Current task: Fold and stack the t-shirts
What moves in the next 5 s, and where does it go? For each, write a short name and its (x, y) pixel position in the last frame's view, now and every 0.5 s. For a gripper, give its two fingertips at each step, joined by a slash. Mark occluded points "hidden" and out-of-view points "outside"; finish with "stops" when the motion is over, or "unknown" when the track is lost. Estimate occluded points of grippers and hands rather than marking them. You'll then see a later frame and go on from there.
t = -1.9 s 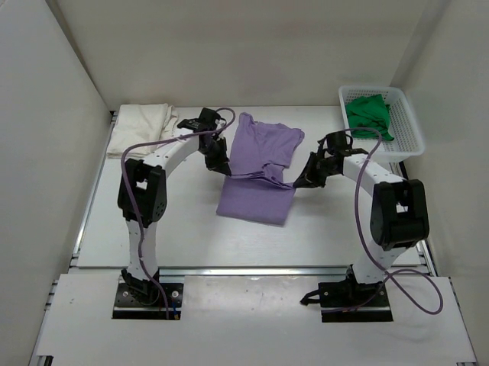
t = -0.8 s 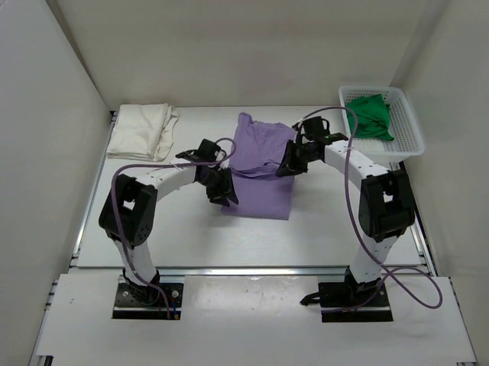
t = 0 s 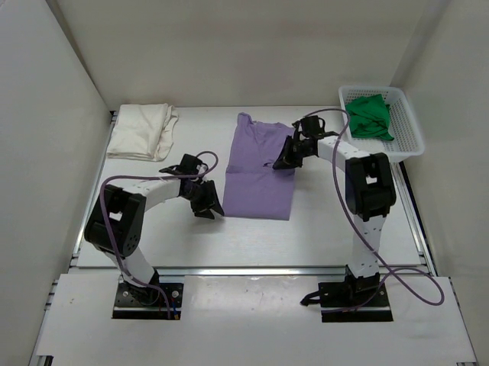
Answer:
purple t-shirt: (260, 169) (260, 169) (260, 169) (259, 186) (258, 193) (261, 176) (263, 171) (264, 169) (264, 169) (273, 168) (197, 127)
robot's left gripper: (213, 217)/(223, 213) (216, 216)/(226, 210) (222, 215)/(225, 213) (218, 224)/(218, 224) (217, 203)/(218, 203) (236, 142)/(237, 142) (230, 139)/(240, 132) (214, 180)/(230, 171) (231, 162)/(247, 157) (256, 155)/(257, 155) (186, 81)/(187, 79)
robot's right gripper: (273, 167)/(273, 167) (286, 218)/(292, 222) (286, 214)/(287, 215) (283, 231)/(283, 231) (292, 217)/(292, 217) (298, 161)/(298, 161) (298, 143)/(303, 146) (299, 169)/(299, 169) (298, 207)/(303, 209) (303, 200)/(308, 203) (302, 213)/(307, 217)

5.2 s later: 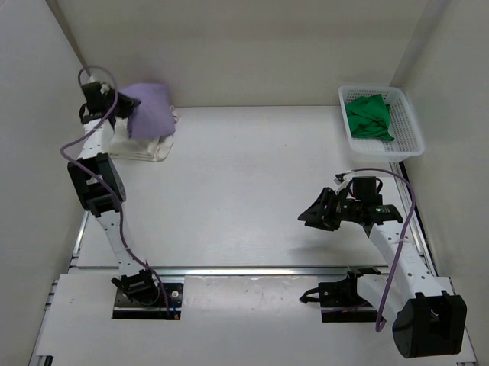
purple t-shirt: (148, 111) (145, 120) (143, 130) (141, 134) stops
robot's left gripper: (140, 103)/(141, 101) (112, 154)/(116, 132) (161, 137)/(176, 119) (193, 182)/(216, 174) (206, 204)/(229, 204) (212, 221)/(233, 221) (211, 220)/(232, 218) (212, 218)/(231, 216) (212, 220)/(232, 217) (212, 225)/(231, 221) (211, 225)/(230, 220)
robot's right gripper: (299, 218)/(304, 222) (297, 219)/(304, 225) (295, 224)/(295, 224) (290, 188)/(291, 188) (342, 125)/(342, 125) (365, 112)/(371, 117) (362, 128)/(367, 134) (357, 116)/(362, 122) (362, 117)/(364, 122) (361, 108)/(366, 114) (360, 109)/(363, 114)

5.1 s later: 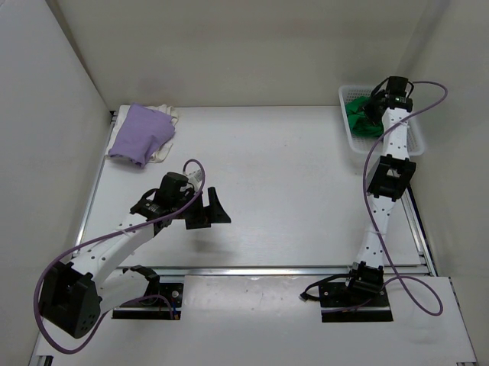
green t-shirt: (368, 117) (368, 117) (365, 95) (337, 107) (283, 175) (272, 168) (268, 168) (272, 175) stops
robot's left gripper: (211, 225)/(230, 220) (210, 225)/(230, 219) (212, 216)/(231, 210) (195, 200)/(211, 190) (190, 186)/(208, 175) (187, 190)/(206, 180) (191, 196)/(211, 187) (202, 208)/(222, 201) (199, 211)/(219, 202) (210, 175)/(215, 173) (208, 166)/(224, 167)
robot's right gripper: (359, 112)/(363, 117) (359, 121)/(359, 121) (371, 87)/(371, 87) outside (280, 87)/(280, 87) (272, 112)/(272, 112) (301, 123)/(308, 123) (303, 182)/(311, 182) (275, 213)/(280, 212) (292, 215)/(299, 215) (299, 219)/(307, 219)

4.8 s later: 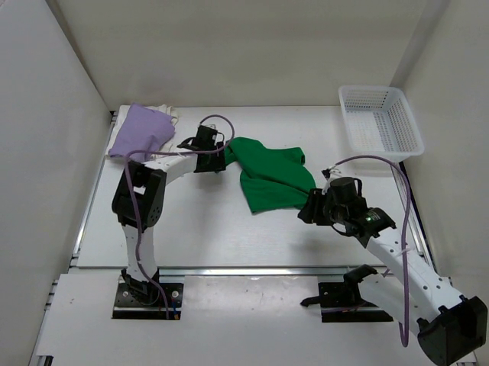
green t-shirt: (272, 175) (272, 175) (269, 179) (261, 176) (253, 173) (244, 194) (246, 196) (246, 196) (239, 194) (224, 182) (208, 156)
robot's left gripper: (206, 169)/(223, 168) (218, 163)/(219, 163) (217, 161)/(217, 161) (205, 164)/(206, 164) (160, 105)/(161, 105) (178, 152)/(178, 151) (178, 164)/(178, 163) (185, 169)/(186, 168) (182, 169)/(183, 168) (166, 116)/(167, 116) (145, 77)/(145, 76)
robot's right gripper: (299, 215)/(307, 215) (287, 227)/(298, 227) (261, 212)/(274, 213) (261, 193)/(261, 193) (316, 93)/(316, 93) (308, 159)/(309, 159) (268, 220)/(268, 220) (235, 255)/(248, 247) (243, 246)/(243, 246) (210, 154)/(210, 154) (317, 118)/(317, 118)

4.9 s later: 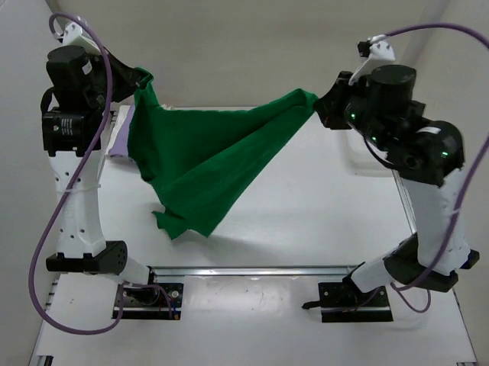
green t-shirt: (205, 152) (220, 171) (222, 173) (223, 174) (224, 174) (224, 174) (224, 174) (224, 174) (225, 174) (226, 175) (230, 177)
robot's left gripper: (139, 73)/(140, 73) (185, 95)/(186, 94) (176, 118)/(181, 116) (181, 203)/(181, 203) (191, 204)/(193, 203) (164, 232)/(174, 226) (161, 248)/(169, 241) (161, 249)/(168, 240) (161, 253)/(167, 245) (159, 242)/(166, 234) (160, 246)/(165, 241)
robot's right gripper: (313, 105)/(313, 105) (309, 129)/(309, 129) (315, 131)/(315, 131) (252, 207)/(258, 204) (240, 212)/(251, 204) (242, 213)/(250, 206) (248, 211)/(257, 203) (245, 211)/(253, 203) (250, 212)/(252, 210) (277, 197)/(277, 197) (315, 229)/(315, 229)

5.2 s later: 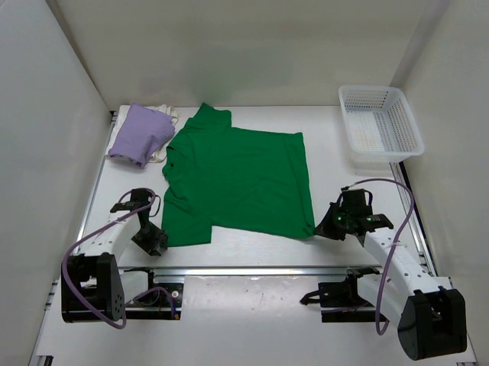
green t-shirt: (232, 178) (232, 178) (232, 178) (239, 169) (240, 159) (236, 122) (246, 100) (245, 145) (242, 187) (246, 186) (248, 181)
robot's left gripper: (159, 254)/(166, 247) (159, 250)/(166, 241) (168, 237)/(168, 237) (170, 182)/(170, 182) (115, 70)/(115, 70) (145, 71)/(145, 71) (127, 36)/(127, 36) (160, 152)/(160, 152) (165, 245)/(165, 245) (169, 215)/(169, 215) (177, 174)/(177, 174)
robot's right gripper: (314, 231)/(314, 231) (312, 231)/(312, 231) (312, 231)/(312, 231) (326, 206)/(326, 206) (368, 94)/(368, 94) (338, 82)/(338, 82) (377, 31)/(377, 31) (333, 154)/(333, 154) (331, 237)/(331, 237) (333, 231)/(333, 231) (336, 207)/(336, 207)

